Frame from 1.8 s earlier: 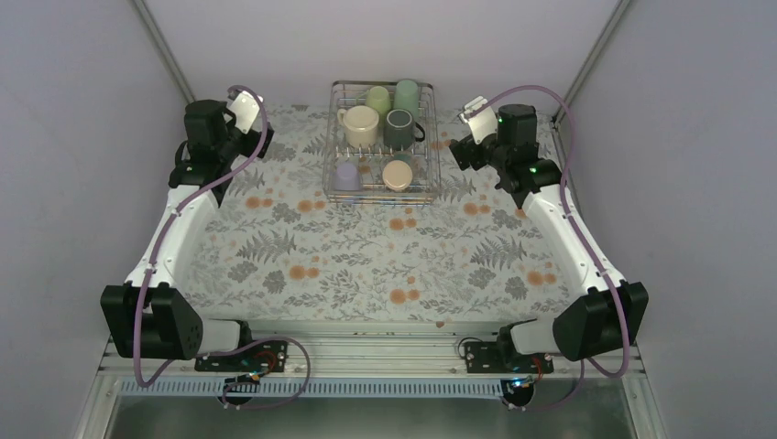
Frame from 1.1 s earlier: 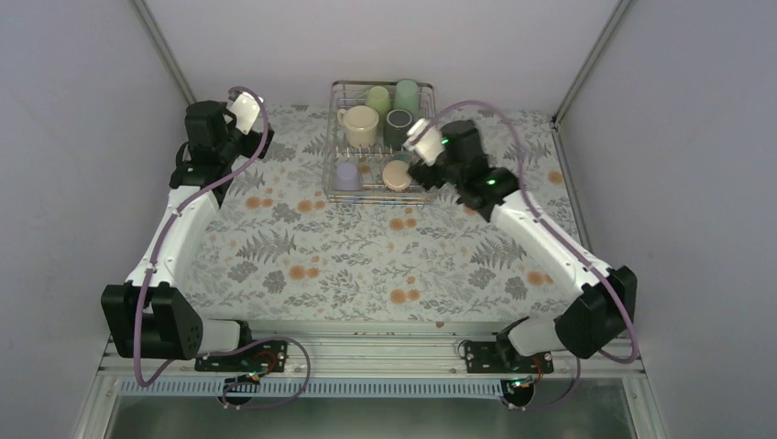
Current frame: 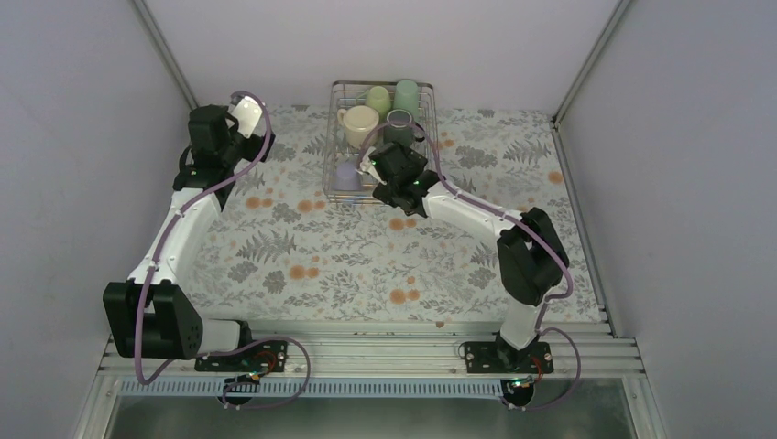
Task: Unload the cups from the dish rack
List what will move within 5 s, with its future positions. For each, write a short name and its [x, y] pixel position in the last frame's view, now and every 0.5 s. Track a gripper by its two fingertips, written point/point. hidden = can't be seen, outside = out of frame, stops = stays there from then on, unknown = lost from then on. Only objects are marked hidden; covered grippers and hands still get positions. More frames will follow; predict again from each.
robot's left gripper: [228, 109]/[268, 128] [232, 110]/[272, 131] [246, 111]/[283, 134] [248, 111]/[285, 135] [248, 111]/[285, 135] [254, 111]/[290, 136] [259, 112]/[294, 137] [259, 112]/[294, 137] [264, 111]/[298, 137] [330, 103]/[349, 131] [365, 119]/[370, 136]
robot's right gripper: [389, 185]/[410, 154] [397, 179]/[413, 157] [402, 181]/[426, 152] [403, 181]/[428, 152] [399, 181]/[423, 154] [402, 179]/[423, 154] [405, 177]/[425, 155] [405, 176]/[426, 153] [406, 167]/[428, 144] [411, 148]/[437, 126] [407, 136]/[433, 114]

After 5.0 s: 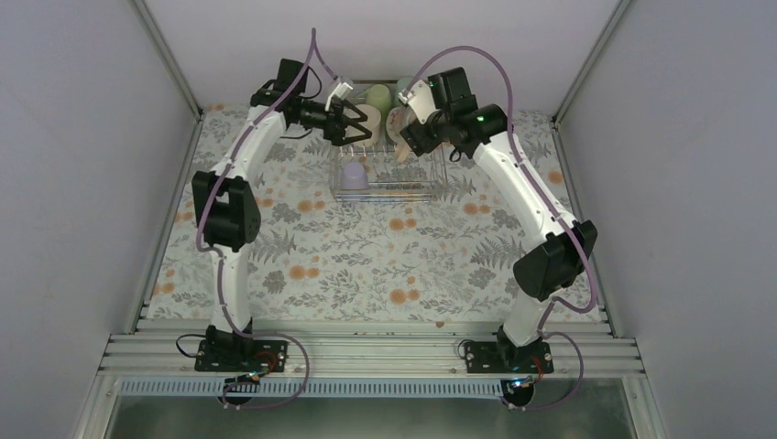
beige mug with red pattern: [402, 129] [398, 121] [393, 116] [389, 112] [387, 109] [387, 109] [387, 106] [394, 100] [402, 102] [390, 115] [342, 112]
robot's left gripper: [367, 119]/[371, 135] [389, 119]/[385, 130] [388, 117]/[384, 123] [387, 116]/[384, 118] [384, 111]/[382, 112] [382, 109]/[381, 109] [384, 103]/[383, 105] [385, 105]/[385, 105] [396, 110]/[396, 113] [379, 126]/[379, 129] [355, 122]/[357, 124]
robot's right gripper: [407, 136]/[433, 113] [401, 126]/[428, 104] [397, 123]/[423, 104] [397, 122]/[422, 107] [396, 124]/[417, 114] [392, 129]/[409, 121] [390, 126]/[408, 114] [394, 124]/[411, 107] [410, 126]/[429, 95] [422, 135]/[438, 100] [430, 160]/[445, 124]

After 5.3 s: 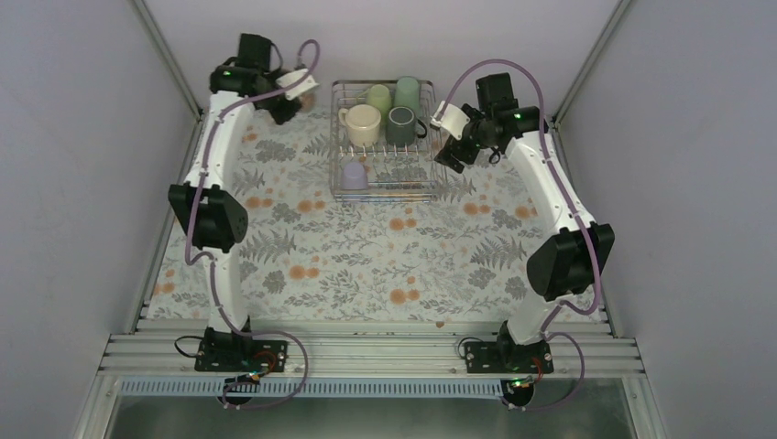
beige mug with red pattern: [300, 102] [243, 133] [245, 139] stops
lavender cup: [354, 176] [354, 176] [354, 176] [354, 176] [354, 176] [354, 176] hidden [358, 173] [372, 90] stops
robot's left gripper: [298, 104]/[300, 107] [248, 131]/[249, 133] [244, 145]/[245, 147] [247, 150]/[248, 153] [250, 150]/[251, 153] [250, 140]/[255, 153] [245, 124]/[254, 148] [256, 75]/[276, 104] [338, 105]/[343, 127] [363, 99]/[359, 117] [366, 95]/[361, 107]
robot's right gripper: [436, 160]/[453, 126] [411, 165]/[426, 130] [385, 174]/[398, 140] [358, 187]/[372, 157] [354, 188]/[369, 158] [347, 184]/[362, 157] [346, 183]/[357, 163] [349, 173]/[361, 154] [372, 90]/[392, 65] stops

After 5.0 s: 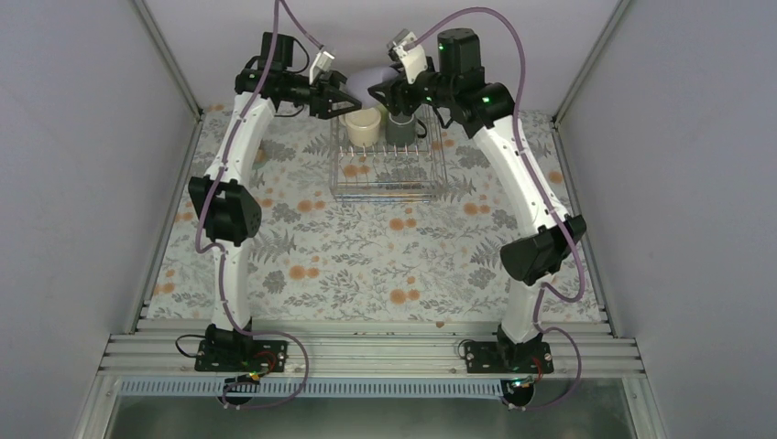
lavender cup: [369, 86] [373, 81] [365, 76] hidden hidden hidden hidden hidden [293, 147] stops
dark grey-green mug: [403, 127] [403, 127] [403, 127] [403, 127] [403, 127] [403, 127] [403, 127] [403, 127] [403, 127] [405, 138] [407, 156]
wire dish rack: [387, 142] [387, 142] [387, 142] [387, 142] [387, 142] [387, 142] [387, 142] [387, 142] [387, 142] [387, 152] [387, 169]
cream mug: [362, 125] [362, 125] [362, 125] [362, 125] [362, 125] [362, 125] [362, 125] [362, 125] [362, 125] [364, 134] [367, 148]
lime green cup: [379, 103] [379, 103] [379, 103] [379, 103] [379, 103] [379, 103] [379, 103] [379, 103] [379, 103] [383, 113] [389, 129]
mint green cup: hidden hidden [407, 99] [407, 99] [407, 99] [407, 99] [407, 99] [407, 99] [407, 99] [411, 109] [419, 126]
robot's left gripper: [365, 95]/[361, 106] [361, 85]/[360, 89] [338, 94]/[339, 96] [269, 120]/[270, 122] [285, 127]/[286, 128] [298, 150]/[299, 151] [300, 157]/[301, 161] [296, 141]/[303, 170] [282, 71]/[301, 108] stops
robot's right gripper: [372, 90]/[392, 71] [375, 101]/[400, 82] [407, 108]/[436, 89] [438, 126]/[468, 103] [439, 134]/[468, 111] [434, 133]/[462, 111] [428, 135]/[454, 114] [422, 141]/[444, 119] [428, 149]/[429, 148] [420, 192]/[420, 191] [423, 238]/[424, 237]

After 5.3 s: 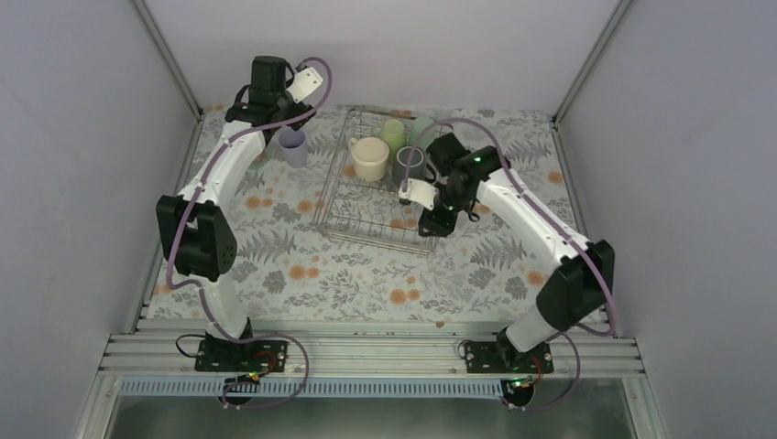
dark grey-green mug: [409, 167] [409, 167] [409, 167] [408, 165] [406, 165] [405, 165] [406, 132] [400, 107] [392, 119] [384, 143] [379, 146]
robot's left gripper: [278, 75]/[306, 106] [274, 74]/[303, 105] [274, 87]/[303, 119] [276, 88]/[305, 119] [277, 88]/[305, 120] [278, 89]/[307, 120] [325, 105]/[347, 137] [344, 132]/[364, 164] [333, 98]/[363, 132] [349, 108]/[376, 142] [369, 121]/[374, 126]
robot's right gripper: [421, 235]/[426, 219] [431, 189]/[440, 170] [426, 176]/[433, 161] [427, 181]/[433, 167] [426, 175]/[432, 160] [420, 173]/[422, 170] [425, 153]/[427, 149] [415, 114]/[418, 111] [403, 141]/[403, 139] [392, 165]/[392, 165] [383, 170]/[382, 170]

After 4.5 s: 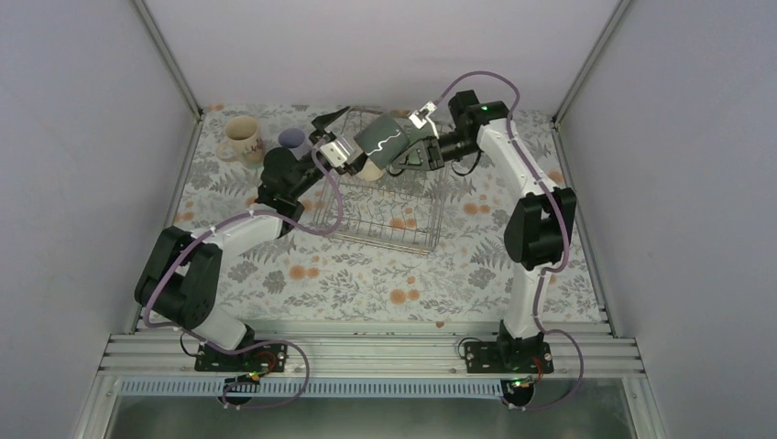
dark grey-green mug: [384, 143] [379, 146] [378, 147] [344, 83] [239, 131] [234, 186] [232, 204] stops
robot's left gripper: [349, 109]/[376, 142] [369, 121]/[374, 126] [372, 123]/[376, 129] [339, 56]/[343, 63] [235, 107]/[238, 113] [236, 179]/[237, 184] [230, 198]/[231, 202] [229, 198]/[231, 203] [226, 171]/[234, 195] [252, 108]/[265, 139] [289, 83]/[314, 109]
robot's right gripper: [393, 165]/[392, 165] [383, 170]/[382, 170] [389, 163]/[389, 156] [420, 129]/[444, 99] [422, 148]/[443, 118] [420, 147]/[441, 117] [416, 147]/[437, 118] [414, 134]/[437, 108] [417, 132]/[443, 110] [412, 145]/[437, 128] [412, 133]/[429, 123]

